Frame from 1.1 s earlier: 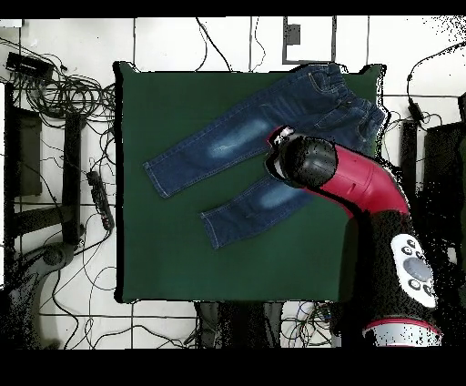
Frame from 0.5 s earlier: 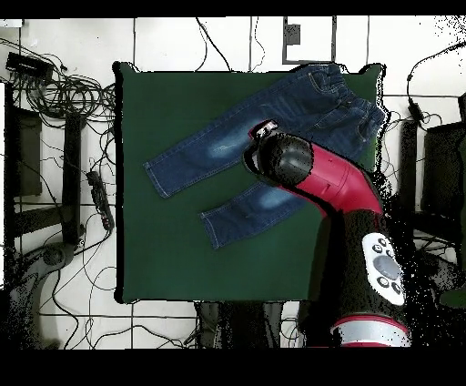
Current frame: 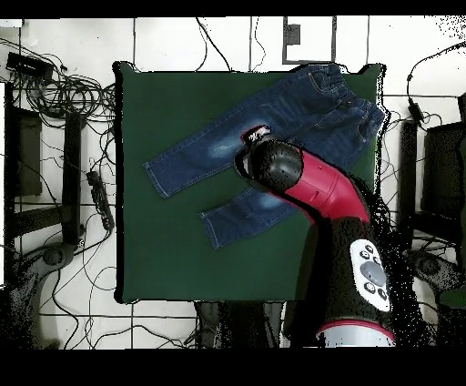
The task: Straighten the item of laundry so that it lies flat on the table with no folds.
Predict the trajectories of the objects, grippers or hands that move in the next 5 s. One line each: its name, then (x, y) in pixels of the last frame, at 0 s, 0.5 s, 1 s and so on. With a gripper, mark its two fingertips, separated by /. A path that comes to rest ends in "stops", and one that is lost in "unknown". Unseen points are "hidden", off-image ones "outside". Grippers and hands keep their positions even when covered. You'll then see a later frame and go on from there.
gripper: (260, 134)/(268, 147) (255, 137)/(263, 151) (259, 140)/(266, 155) (272, 147)/(278, 162) (278, 155)/(284, 170) (281, 160)/(287, 175) (283, 169)/(288, 184) (280, 179)/(286, 192) (279, 187)/(284, 201) (277, 194)/(282, 208) (276, 195)/(281, 208)

